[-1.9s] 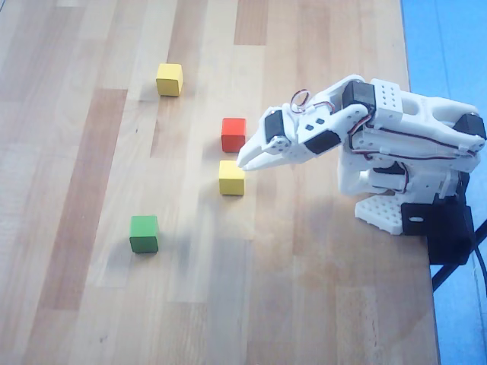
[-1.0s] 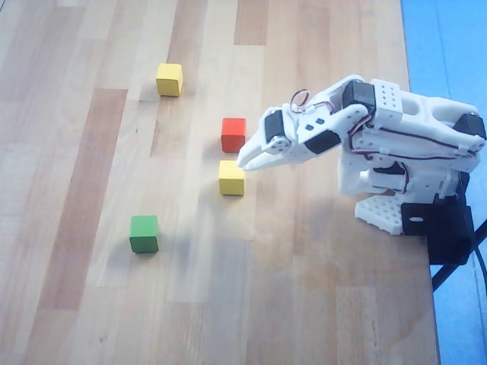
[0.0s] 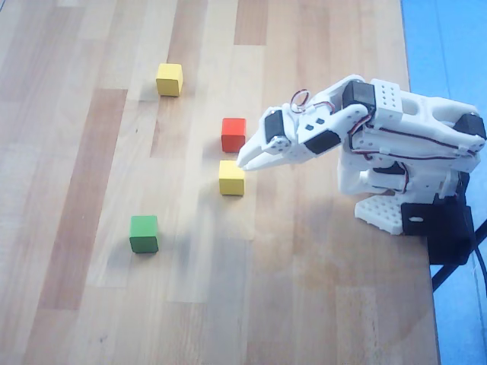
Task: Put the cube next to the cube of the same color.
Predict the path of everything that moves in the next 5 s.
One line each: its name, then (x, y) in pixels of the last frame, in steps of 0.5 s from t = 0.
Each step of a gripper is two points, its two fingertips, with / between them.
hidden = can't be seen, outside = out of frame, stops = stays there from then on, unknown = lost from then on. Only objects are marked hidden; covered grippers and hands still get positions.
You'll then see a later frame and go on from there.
yellow cube: (232, 178) (232, 178) (232, 178) (232, 178) (232, 178) (232, 178) (232, 178) (233, 178) (219, 153) (189, 112) (161, 72)
white robot gripper: (239, 166)/(244, 169) (240, 167)/(245, 170) (238, 158)/(246, 160) (230, 160)/(249, 161) (223, 161)/(253, 162) (209, 162)/(252, 163) (205, 179)/(256, 175) (214, 180)/(252, 174) (202, 154)/(237, 148) (170, 110)/(205, 105) (143, 69)/(178, 67)

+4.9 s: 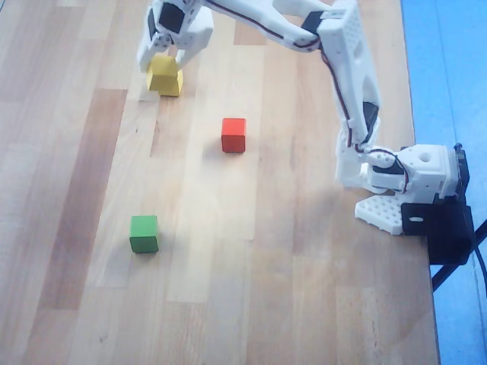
yellow cube: (162, 73) (159, 69) (163, 77) (167, 86) (167, 91) stops
white robot gripper: (143, 71)/(179, 67) (143, 64)/(174, 65) (147, 72)/(178, 72) (151, 80)/(182, 79) (142, 89)/(185, 89) (121, 47)/(167, 64) (174, 84)/(194, 97) (240, 154)/(244, 158) (244, 157)/(249, 160) stops

